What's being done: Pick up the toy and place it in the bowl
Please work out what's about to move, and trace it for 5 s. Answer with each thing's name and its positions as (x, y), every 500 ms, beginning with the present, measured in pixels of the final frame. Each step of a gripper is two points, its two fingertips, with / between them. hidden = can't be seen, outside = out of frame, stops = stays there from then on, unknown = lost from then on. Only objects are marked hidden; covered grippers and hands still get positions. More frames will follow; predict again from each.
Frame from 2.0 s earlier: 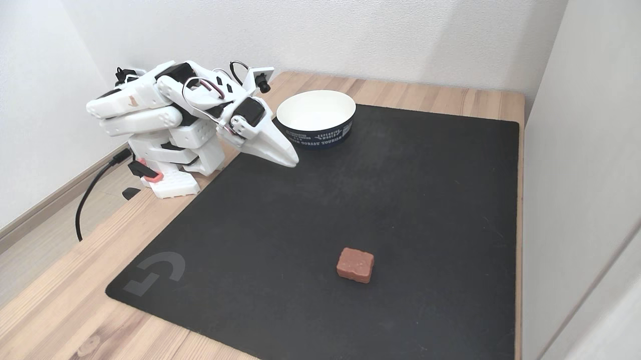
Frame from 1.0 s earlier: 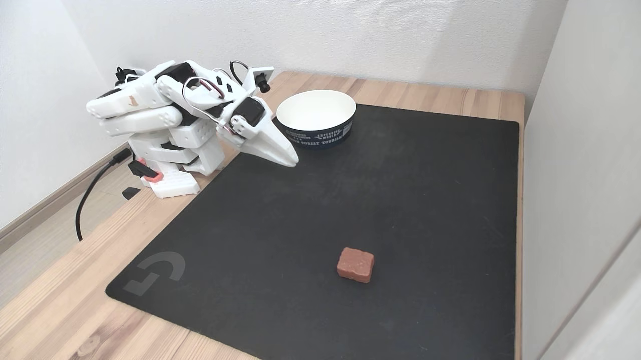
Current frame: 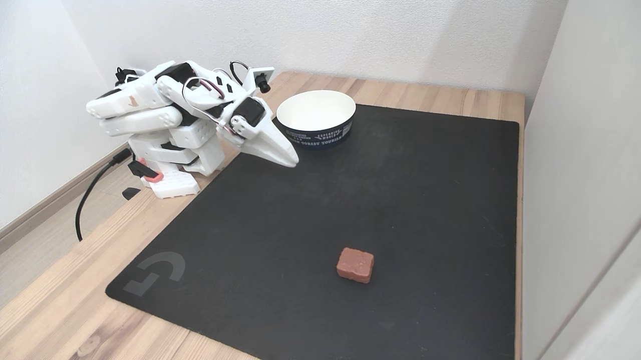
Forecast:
gripper: (296, 165)/(296, 165) (296, 165)/(296, 165) (296, 166)/(296, 166) (295, 160)/(295, 160) (292, 139)/(292, 139) (295, 149)/(295, 149) (309, 198)/(309, 198) (344, 238)/(344, 238) (357, 241)/(357, 241) (354, 244)/(354, 244) (352, 247)/(352, 247)

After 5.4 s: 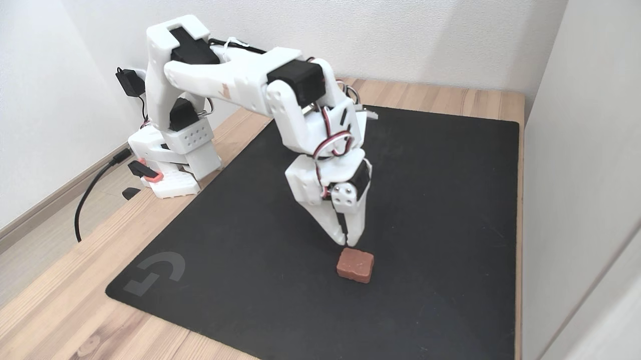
reddish-brown toy block: (356, 265) (356, 265) (356, 265) (356, 265) (356, 265) (356, 265) (356, 265) (354, 266) (353, 265) (369, 213) (365, 128)
gripper: (345, 244)/(346, 244) (333, 239)/(351, 243) (327, 235)/(360, 242) (323, 248)/(355, 257) (326, 255)/(358, 265) (338, 274)/(369, 284) (340, 274)/(371, 284) (337, 275)/(359, 281) (337, 272)/(348, 276) (357, 220)/(367, 222) (368, 122)/(376, 120)

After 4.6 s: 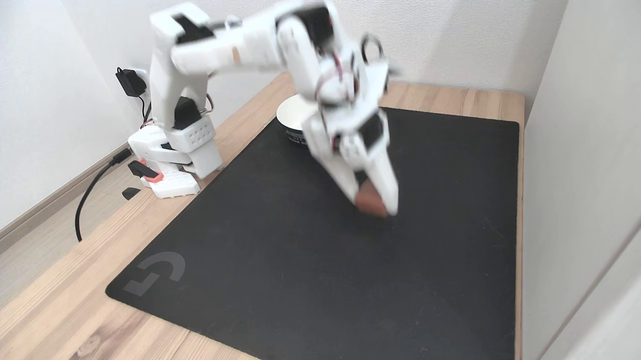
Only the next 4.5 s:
reddish-brown toy block: (373, 200) (364, 110) (342, 108) (321, 107) (314, 112) (325, 124) stops
gripper: (364, 201)/(375, 203) (357, 114)/(365, 111) (312, 99)/(319, 96) (304, 114)/(313, 110) (304, 113)/(316, 109) (323, 97)/(324, 96) (309, 144)/(309, 144) (297, 165)/(297, 165) (296, 166)/(296, 166) (290, 173)/(290, 173)

